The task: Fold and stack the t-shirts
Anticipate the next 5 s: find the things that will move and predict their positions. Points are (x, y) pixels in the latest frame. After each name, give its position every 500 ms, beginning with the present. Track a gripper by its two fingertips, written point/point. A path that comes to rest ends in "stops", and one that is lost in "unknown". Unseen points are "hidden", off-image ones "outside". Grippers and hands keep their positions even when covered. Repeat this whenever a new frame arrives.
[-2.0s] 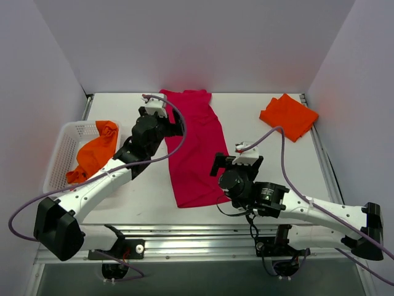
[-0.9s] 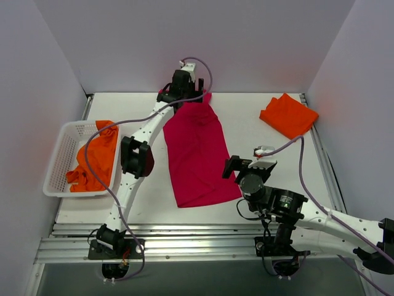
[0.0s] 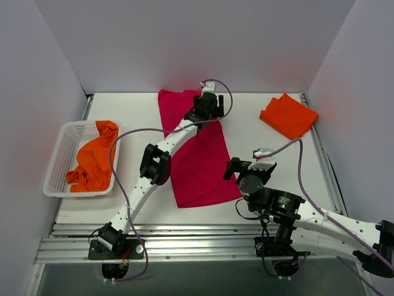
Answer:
crimson t-shirt: (196, 151) (196, 151) (196, 151) (196, 151) (196, 151) (196, 151) (194, 151) (202, 153) (211, 156) (219, 157) (220, 157)
left gripper: (196, 96)/(221, 96) (191, 98)/(210, 97) (189, 103)/(200, 102) (163, 93)/(181, 89) (121, 104)/(144, 94) (117, 109)/(139, 98) (118, 109)/(140, 99) (126, 111)/(147, 101) (134, 112)/(156, 103) (159, 105)/(181, 99) (178, 93)/(198, 91)
right gripper: (226, 179)/(262, 184) (228, 179)/(264, 184) (230, 178)/(266, 184) (210, 177)/(242, 180) (200, 180)/(226, 185) (194, 193)/(218, 198) (204, 196)/(209, 198) (225, 194)/(228, 195) (247, 190)/(250, 191) (261, 182)/(264, 184) (254, 180)/(257, 181)

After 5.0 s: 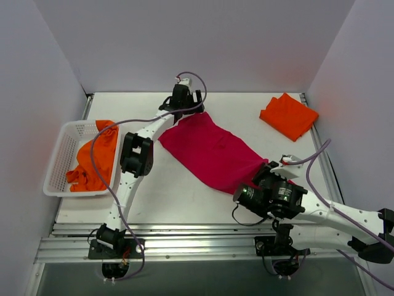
crimson t-shirt: (220, 157) (220, 157) (222, 157) (222, 158) (220, 159) (219, 159) (218, 153) (216, 151) (195, 179) (192, 211) (216, 193)
left gripper: (177, 93)/(198, 91) (183, 99)/(204, 94) (186, 101)/(206, 97) (192, 103)/(204, 99) (189, 101)/(196, 98) (184, 96)/(187, 95) (162, 83)/(165, 82) (125, 98)/(128, 97) (82, 157)/(85, 155) (49, 199)/(53, 197) (130, 84)/(134, 84)
right gripper: (254, 180)/(257, 181) (254, 180)/(257, 181) (254, 179)/(257, 180) (255, 179)/(258, 180) (255, 179)/(258, 180) (254, 178)/(257, 179) (257, 171)/(260, 172) (274, 140)/(277, 141) (311, 122)/(314, 121) (364, 127)/(369, 124) (278, 81)/(281, 79)

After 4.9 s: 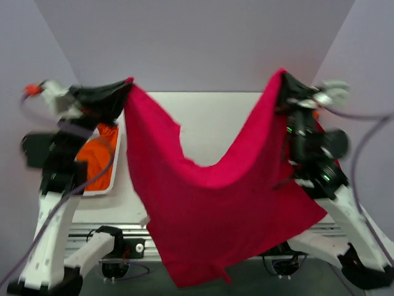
crimson t-shirt: (219, 194) (200, 182) (199, 181) (199, 181) (199, 181) (199, 180) (198, 178) (198, 178) (198, 178) (198, 178) (198, 173)
left gripper: (127, 83)/(130, 82) (155, 97)/(159, 97) (133, 81)/(153, 74) (142, 85)/(145, 84) (151, 109)/(154, 108) (152, 103)/(154, 102) (149, 99)/(152, 99) (137, 87)/(152, 82) (139, 78)/(149, 76) (155, 107)/(158, 106) (162, 111)/(164, 110)
right gripper: (283, 75)/(286, 73) (241, 127)/(244, 128) (246, 103)/(270, 112) (252, 118)/(259, 120) (238, 127)/(242, 128) (237, 123)/(244, 125) (235, 114)/(253, 119) (242, 104)/(268, 113) (242, 114)/(269, 123) (244, 120)/(272, 131) (248, 122)/(276, 134)

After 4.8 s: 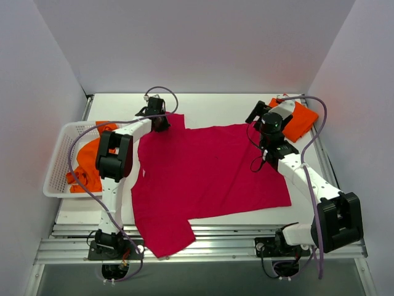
crimson t-shirt: (198, 175) (197, 169) (195, 165) (195, 164) (195, 163) (195, 161) (195, 157) stops
left gripper: (162, 113)/(164, 113) (161, 105)/(164, 105) (142, 97)/(155, 94) (137, 102)/(151, 99) (148, 111)/(153, 109) (150, 110)/(153, 109) (149, 107)/(152, 106) (134, 94)/(145, 90) (123, 111)/(146, 104) (142, 152)/(164, 153) (150, 155)/(166, 164)
right gripper: (247, 122)/(275, 133) (251, 123)/(278, 134) (239, 128)/(268, 139) (236, 131)/(254, 137) (240, 130)/(245, 131) (239, 124)/(242, 125) (238, 119)/(243, 121) (235, 112)/(250, 116) (228, 122)/(254, 129) (224, 153)/(247, 161) (224, 165)/(251, 177)

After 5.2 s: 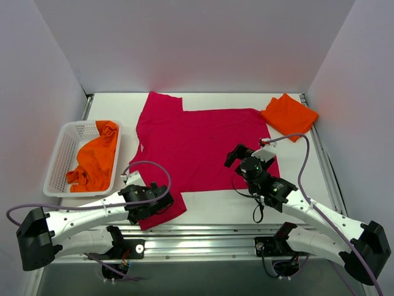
left gripper: (153, 184)/(168, 192) (150, 203)/(165, 213) (151, 201)/(166, 213) (153, 203)/(164, 210) (154, 205)/(158, 207) (150, 197)/(152, 199) (142, 186)/(144, 188) (140, 183)/(142, 185) (140, 181)/(143, 182) (140, 180)/(142, 181) (139, 176)/(142, 177)
right gripper: (227, 166)/(253, 178) (226, 166)/(252, 178) (224, 166)/(251, 178) (223, 166)/(249, 177) (226, 165)/(252, 177) (241, 165)/(265, 180) (258, 170)/(275, 183) (260, 175)/(275, 187) (268, 176)/(277, 185) (271, 181)/(275, 183) (274, 181)/(277, 183)

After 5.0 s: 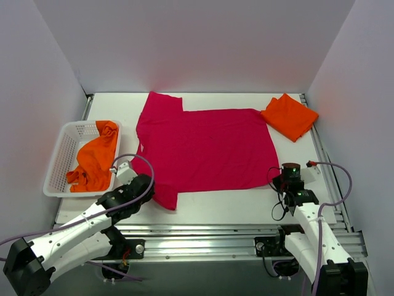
crimson t-shirt: (196, 150) (198, 147) (198, 142) (198, 139) (198, 137) (198, 136) stops
left gripper: (139, 176)/(142, 177) (141, 159)/(143, 160) (144, 142)/(146, 142) (146, 129)/(148, 128) (147, 118)/(150, 117) (145, 117)/(148, 116) (142, 115)/(148, 113) (132, 111)/(149, 102) (112, 95)/(132, 83) (144, 131)/(156, 127) (157, 143)/(160, 143)
right gripper: (274, 181)/(277, 183) (273, 168)/(276, 170) (271, 152)/(275, 154) (267, 144)/(271, 146) (264, 138)/(267, 140) (265, 137)/(268, 139) (266, 136)/(271, 139) (263, 130)/(275, 140) (259, 111)/(284, 133) (257, 143)/(267, 151) (251, 151)/(254, 153)

